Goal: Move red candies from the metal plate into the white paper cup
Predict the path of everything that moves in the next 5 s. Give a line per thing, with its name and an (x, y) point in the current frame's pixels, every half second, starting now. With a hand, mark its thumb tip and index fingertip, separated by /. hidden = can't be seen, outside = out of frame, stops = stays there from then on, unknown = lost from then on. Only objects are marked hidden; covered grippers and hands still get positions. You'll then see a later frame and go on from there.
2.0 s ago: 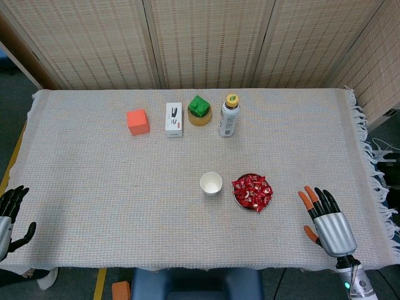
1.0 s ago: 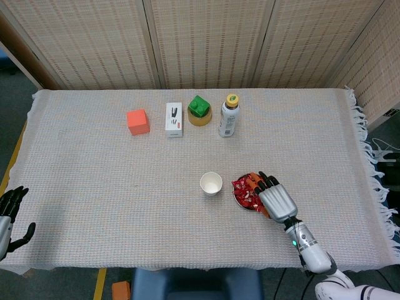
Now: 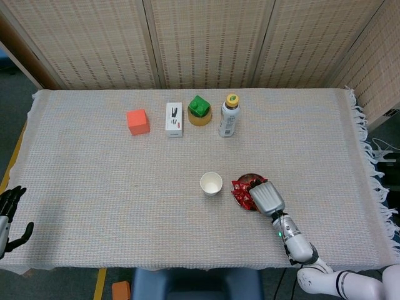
red wrapped candy: (237, 193) (227, 199) stops
red wrapped candy: (237, 184) (238, 182) (239, 179) (240, 180) (236, 186) hidden hidden hidden (229, 189) stops
red wrapped candy: (247, 187) hidden hidden hidden hidden (216, 180) (208, 181) (207, 184) stops
right robot hand: (253, 203)/(250, 184) (249, 201)/(246, 187) (248, 200)/(243, 185) (246, 196)/(243, 183) (236, 189)/(231, 175) (217, 183)/(212, 169) (211, 183)/(203, 166) (218, 187)/(205, 162) (240, 194)/(228, 167) (245, 199)/(235, 178) (243, 199)/(235, 183)

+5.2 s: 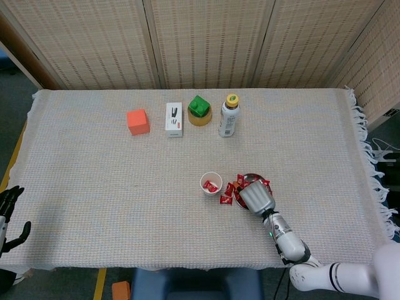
right robot hand: (241, 199)/(235, 185) (242, 199)/(239, 191) (243, 199)/(240, 191) (245, 200)/(242, 193) (247, 199)/(243, 192) (250, 197)/(245, 188) (234, 189)/(229, 178) (219, 184)/(213, 173) (211, 183)/(203, 169) (221, 189)/(209, 170) (237, 197)/(226, 180)

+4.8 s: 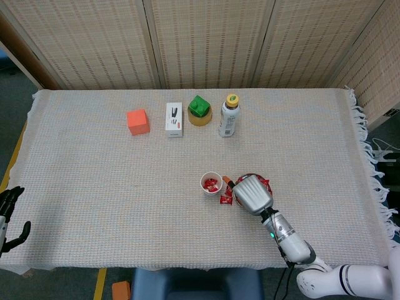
red wrapped candy: (226, 200) (226, 200) (226, 200) (226, 200) (227, 201) (228, 199) (219, 191) (209, 186) (225, 192) (228, 193) (228, 193)
red wrapped candy: (229, 189) (229, 189) (229, 189) (227, 189) (226, 190) (226, 191) (216, 184) (208, 180) (212, 184) stops
right robot hand: (237, 197)/(224, 177) (238, 198)/(230, 184) (229, 201)/(224, 191) (226, 201)/(222, 192) (226, 201)/(222, 192) (227, 199)/(223, 190) (221, 192)/(217, 182) (212, 187)/(206, 176) (229, 192)/(219, 172) (235, 196)/(226, 179) (230, 196)/(224, 184)

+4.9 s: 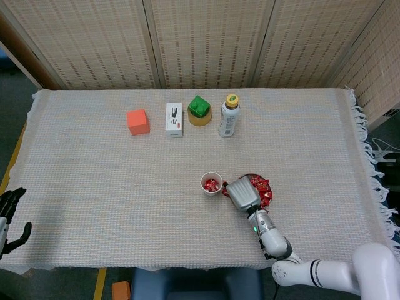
red wrapped candy: (228, 193) (227, 193) (230, 193) (227, 185) (210, 182) (211, 185) stops
right robot hand: (231, 196)/(224, 184) (227, 196)/(224, 187) (229, 194)/(225, 185) (229, 191)/(224, 178) (213, 187)/(207, 172) (226, 195)/(215, 174) (266, 218)/(257, 202) (285, 226)/(274, 207) (278, 223)/(269, 204) (271, 219)/(263, 203) (266, 219)/(260, 207)

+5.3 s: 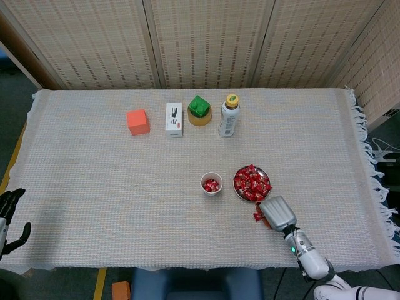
red wrapped candy: (259, 216) (249, 204) (221, 187) (210, 183) stops
right robot hand: (263, 219)/(258, 209) (252, 207)/(247, 196) (223, 190)/(219, 178) (216, 185)/(209, 167) (232, 186)/(221, 161) (243, 190)/(234, 167) (240, 191)/(235, 175) (240, 190)/(236, 178) (239, 189)/(236, 178) (228, 188)/(224, 175) (214, 186)/(209, 172)

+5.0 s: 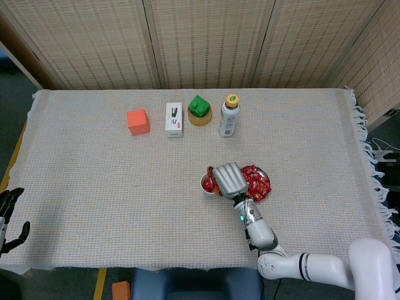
red wrapped candy: (248, 195) hidden (248, 195) (247, 195) (244, 195) (243, 195) (241, 198) (237, 204) (237, 203) hidden (237, 203)
right robot hand: (214, 186)/(209, 172) (224, 185)/(216, 164) (252, 191)/(248, 173) (251, 195)/(244, 179) (248, 194)/(243, 181) (246, 193)/(241, 181) (247, 192)/(242, 181) (246, 190)/(241, 178) (230, 189)/(226, 175) (213, 186)/(207, 170) (212, 186)/(204, 165)

